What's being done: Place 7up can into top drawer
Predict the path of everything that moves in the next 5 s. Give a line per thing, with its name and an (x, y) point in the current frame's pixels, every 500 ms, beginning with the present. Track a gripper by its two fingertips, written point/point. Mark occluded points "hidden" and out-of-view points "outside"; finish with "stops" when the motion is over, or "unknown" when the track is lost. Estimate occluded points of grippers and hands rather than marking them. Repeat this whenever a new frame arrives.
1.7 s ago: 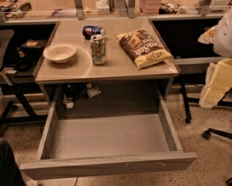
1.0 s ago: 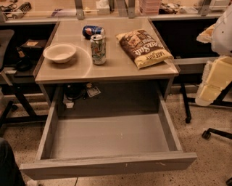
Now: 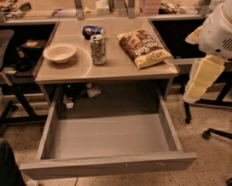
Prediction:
robot gripper: (188, 101)/(186, 40) (164, 97)/(171, 46) (156, 96)/(166, 48) (141, 89)/(157, 47) (132, 85)/(150, 46) (124, 82)/(143, 46) (112, 79)/(133, 46) (104, 75)/(125, 45) (102, 73)/(122, 45) (97, 69)/(116, 43) (94, 67)/(113, 42)

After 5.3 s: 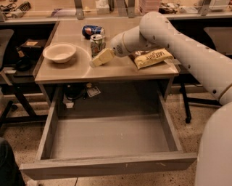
green and silver 7up can: (98, 50) (98, 50) (98, 49) (100, 49) (104, 53) (108, 57) (112, 61) (117, 66) (125, 80) (125, 88) (125, 104)
robot gripper: (92, 65)/(111, 41) (90, 60)/(107, 40) (92, 56)/(105, 42) (95, 55)/(104, 45) (99, 58)/(109, 48) (103, 62)/(113, 52) (106, 67)/(117, 56) (111, 72)/(123, 62) (118, 86)/(132, 75) (118, 94)/(132, 83) (118, 110)/(131, 99)

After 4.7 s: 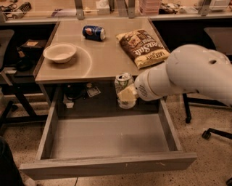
green and silver 7up can: (125, 91) (124, 110) (124, 117) (122, 119) (122, 119) (122, 118) (123, 119) (124, 121) stops
robot gripper: (118, 97)/(132, 86) (117, 116)/(130, 106) (117, 123)/(130, 113) (115, 124)/(129, 115) (115, 124)/(128, 115) (115, 123)/(129, 114) (116, 123)/(130, 116) (116, 125)/(131, 118) stops

